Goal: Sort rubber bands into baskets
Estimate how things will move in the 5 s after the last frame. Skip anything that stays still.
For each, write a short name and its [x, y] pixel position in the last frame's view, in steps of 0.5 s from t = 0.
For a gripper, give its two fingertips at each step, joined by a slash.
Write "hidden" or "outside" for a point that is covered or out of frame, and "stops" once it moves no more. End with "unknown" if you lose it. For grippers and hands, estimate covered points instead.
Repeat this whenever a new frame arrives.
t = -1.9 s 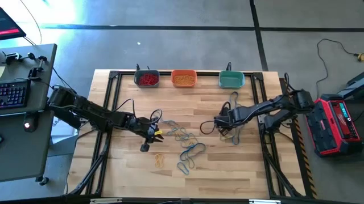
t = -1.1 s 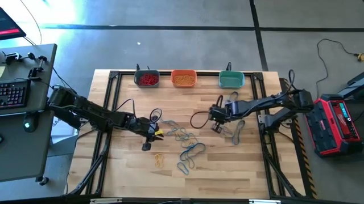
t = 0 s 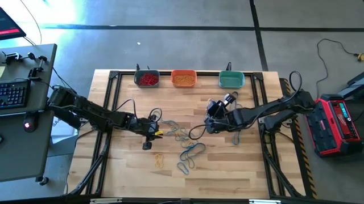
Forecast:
yellow rubber band: [208, 105] [222, 104] [217, 117] [217, 129] [216, 130] [216, 130] [216, 130] [216, 130] [215, 130] [215, 132] [224, 150]
small gray rubber band: hidden [223, 110] [216, 124] [212, 128] [212, 128] [212, 128] [212, 128] [212, 128] [212, 128] [212, 126] [207, 120]
robot's left gripper: [162, 136]/[162, 138] [162, 136]/[162, 138] [162, 135]/[162, 137] [164, 132]/[164, 134] [178, 126]/[178, 127] [198, 126]/[198, 127] [204, 128]/[204, 129] [207, 130]/[207, 130] [208, 127]/[208, 127] [206, 120]/[206, 120] [204, 112]/[204, 113]
robot's right gripper: [211, 99]/[211, 99] [225, 98]/[225, 98] [221, 113]/[221, 113] [222, 125]/[222, 125] [221, 120]/[221, 120] [219, 120]/[219, 120] [219, 120]/[219, 120] [219, 120]/[219, 120] [217, 124]/[217, 124] [221, 138]/[221, 138] [227, 146]/[227, 146]

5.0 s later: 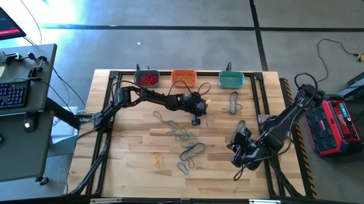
yellow rubber band: [224, 150] [226, 155] [223, 145] [216, 132] [204, 115] [195, 101] [187, 87] [182, 79] stops
robot's left gripper: [204, 112]/[204, 113] [204, 111]/[204, 111] [203, 111]/[202, 114] [193, 110]/[193, 113] [180, 107]/[180, 111] [177, 108]/[177, 111] [177, 108]/[177, 111] [177, 107]/[177, 111] [177, 107]/[177, 111] [177, 106]/[177, 109] [176, 112]/[176, 115]
robot's right gripper: [227, 146]/[227, 146] [230, 149]/[230, 149] [226, 140]/[226, 140] [216, 126]/[216, 126] [205, 106]/[205, 106] [193, 85]/[193, 85] [184, 71]/[184, 71] [185, 65]/[185, 65] [187, 73]/[187, 73] [188, 76]/[189, 74] [185, 81]/[185, 81]

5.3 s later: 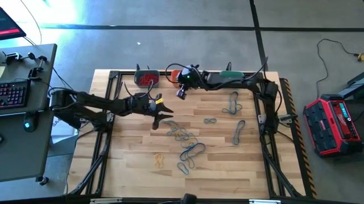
yellow rubber band: [159, 161] [159, 161] [159, 161] [159, 161] [158, 160] [159, 155] [165, 141] [170, 130] [172, 129] [174, 129] [175, 127]
robot's left gripper: [174, 112]/[173, 116] [169, 121]/[169, 124] [160, 136]/[159, 139] [158, 150]/[156, 154] [160, 152]/[158, 156] [160, 150]/[160, 150] [164, 135]/[164, 135] [170, 123]/[170, 123] [173, 122]/[173, 122] [174, 119]/[174, 120] [171, 113]/[172, 119]
robot's right gripper: [177, 83]/[177, 83] [180, 94]/[180, 94] [186, 103]/[186, 103] [187, 105]/[187, 105] [187, 105]/[187, 105] [187, 105]/[187, 105] [180, 114]/[180, 114] [175, 128]/[175, 122] [172, 131]/[172, 123] [172, 128]/[172, 127] [175, 121]/[175, 121]

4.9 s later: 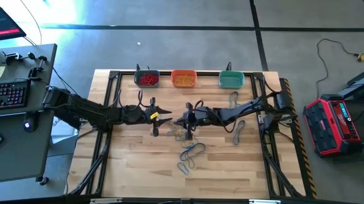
yellow rubber band: [175, 129] [180, 105] [185, 83] [184, 80] [183, 80] [183, 80] hidden [183, 80] stops
robot's left gripper: [172, 113]/[173, 118] [166, 114]/[167, 120] [166, 113]/[167, 119] [165, 111]/[167, 117] [165, 111]/[167, 117] [165, 110]/[167, 116] [165, 110]/[167, 116] [165, 112]/[167, 118] [166, 114]/[167, 120] [165, 111]/[166, 117] [165, 111]/[166, 117]
robot's right gripper: [174, 122]/[174, 122] [179, 104]/[179, 104] [185, 77]/[185, 77] [183, 73]/[183, 73] [183, 75]/[183, 75] [183, 81]/[184, 78] [180, 93]/[180, 89] [180, 115]/[180, 115] [191, 137]/[191, 137] stops

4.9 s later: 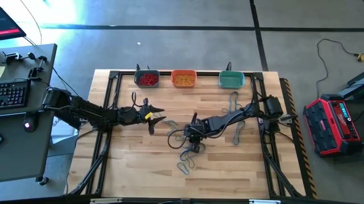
yellow rubber band: [183, 138] [183, 138] [183, 135] [184, 133] hidden hidden hidden [184, 78] stops
robot's right gripper: [189, 140]/[190, 138] [189, 139]/[189, 139] [186, 130]/[186, 130] [185, 121]/[185, 121] [182, 100]/[182, 100] [182, 81]/[182, 81] [183, 76]/[183, 76] [186, 70]/[186, 70] [191, 69]/[191, 69] [187, 71]/[187, 71] [186, 75]/[188, 73]

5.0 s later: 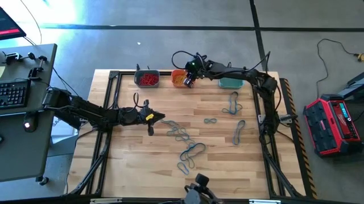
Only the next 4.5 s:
long gray rubber band: [164, 119] [164, 119] [164, 119] [164, 119] [164, 119] [167, 117] [173, 114] [178, 111] [181, 109] [182, 109]
robot's left gripper: [165, 116]/[165, 116] [166, 115]/[166, 116] [166, 121]/[166, 122] [167, 123]/[167, 127] [166, 121]/[166, 125] [166, 121]/[166, 123] [171, 114]/[171, 114] [179, 108]/[179, 108] stops
robot's right gripper: [186, 75]/[188, 73] [182, 79]/[182, 78] [180, 96]/[180, 96] [196, 107]/[196, 107] [200, 109]/[200, 109] [199, 110]/[199, 110] [197, 113]/[198, 112] [186, 119]/[188, 114] [180, 117]/[181, 111] [176, 112]/[176, 110]

